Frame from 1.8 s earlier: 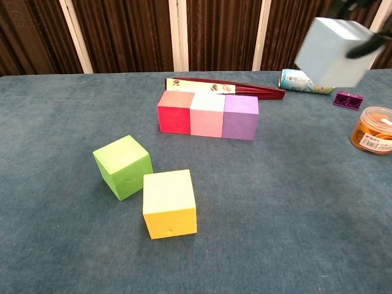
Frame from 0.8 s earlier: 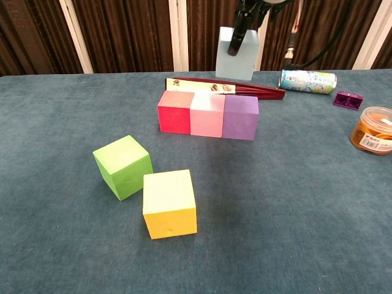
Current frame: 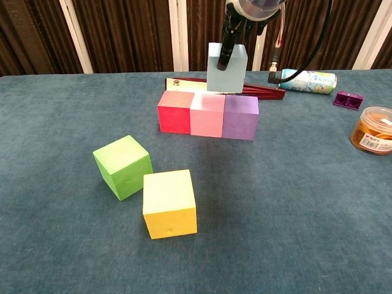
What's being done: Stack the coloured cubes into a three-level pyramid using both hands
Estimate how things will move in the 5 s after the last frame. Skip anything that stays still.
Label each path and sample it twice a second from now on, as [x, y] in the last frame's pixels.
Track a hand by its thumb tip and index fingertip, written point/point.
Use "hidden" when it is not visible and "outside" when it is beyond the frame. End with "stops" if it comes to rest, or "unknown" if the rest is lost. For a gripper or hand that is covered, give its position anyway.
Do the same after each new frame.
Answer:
light blue cube: [227, 68] [231, 78] [227, 85] [222, 86] stops
right robot hand: [221, 69]/[227, 47] [225, 79]/[231, 57] [221, 86]/[227, 64] [216, 88]/[223, 66] stops

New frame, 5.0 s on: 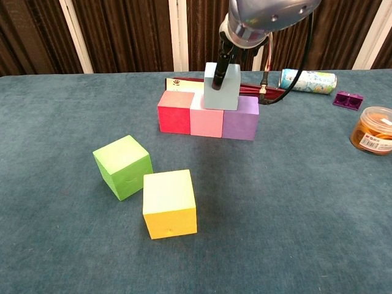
left robot hand: outside outside outside outside outside outside outside outside [13, 115]/[55, 59] [44, 136]/[98, 87] [83, 156]/[142, 113]
right robot hand: [216, 89]/[224, 66] [216, 90]/[224, 67] [214, 92]/[223, 66] [214, 92]/[223, 63] [212, 99]/[218, 61] [204, 60]/[211, 13] [304, 43]/[326, 0] outside outside outside outside

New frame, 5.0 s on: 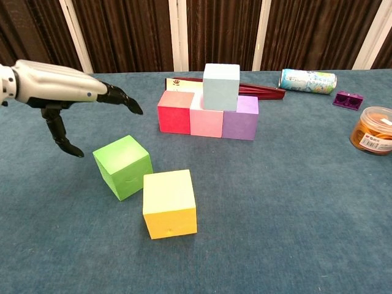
green cube: [124, 167] [124, 167] [124, 167] [126, 167] [123, 170] [122, 147] [133, 93] [164, 66] [162, 68] [170, 69] [177, 77]
left robot hand: [83, 156]/[142, 113] [92, 164]/[145, 128] [103, 168]/[149, 137] [108, 170]/[148, 145] [105, 173]/[142, 149] [104, 149]/[140, 126] [119, 94]/[147, 70] [158, 66]/[173, 44] [159, 67]/[171, 47] [167, 68]/[178, 48] [176, 76]/[185, 55]

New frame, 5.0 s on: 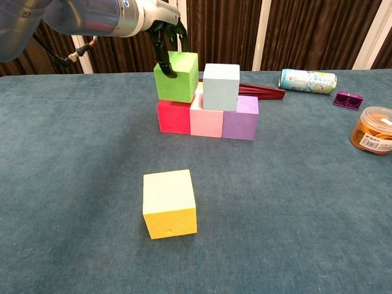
green cube: [177, 77] [184, 81] [185, 82] [186, 82] [184, 81] [185, 82] stops
left robot hand: [176, 76]/[185, 55] [184, 80]/[192, 58] [186, 82]/[193, 60] [186, 82]/[193, 60] [184, 81]/[191, 58] [185, 82]/[192, 60] [186, 83]/[195, 59] [186, 81]/[198, 50] [180, 67]/[192, 30] [137, 20]/[153, 0] outside

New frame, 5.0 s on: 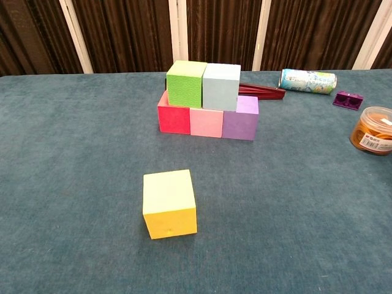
yellow cube: [170, 204] [170, 204] [170, 204] [170, 204] [170, 204] [170, 204] [170, 204] [170, 204] [170, 204] [175, 201] [190, 181]
right robot hand: outside [383, 214]/[327, 132] [324, 234]/[269, 147] [276, 228]/[227, 145] [234, 227]/[193, 147] [205, 229]/[170, 153] [189, 230]/[156, 155] [186, 225]/[156, 165] [181, 227]/[153, 171] [180, 216]/[159, 172] [197, 195]/[175, 150]

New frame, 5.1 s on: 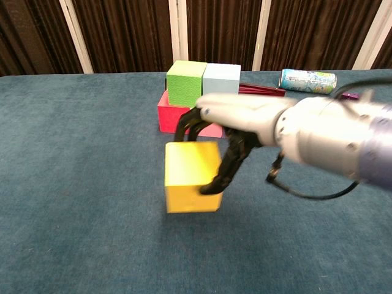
yellow cube: [194, 177] [289, 127] [306, 130] [307, 140] [309, 146] [311, 157] [312, 161] stops
right robot hand: [201, 190]/[178, 146] [299, 137]/[272, 100] [316, 137]/[285, 107] [317, 143]/[288, 116] [320, 153]/[292, 123] [333, 162]/[294, 120] [337, 154]/[300, 100] [325, 183]/[298, 123] [322, 181]/[295, 123] [320, 173]/[294, 127] [314, 168]/[292, 131]

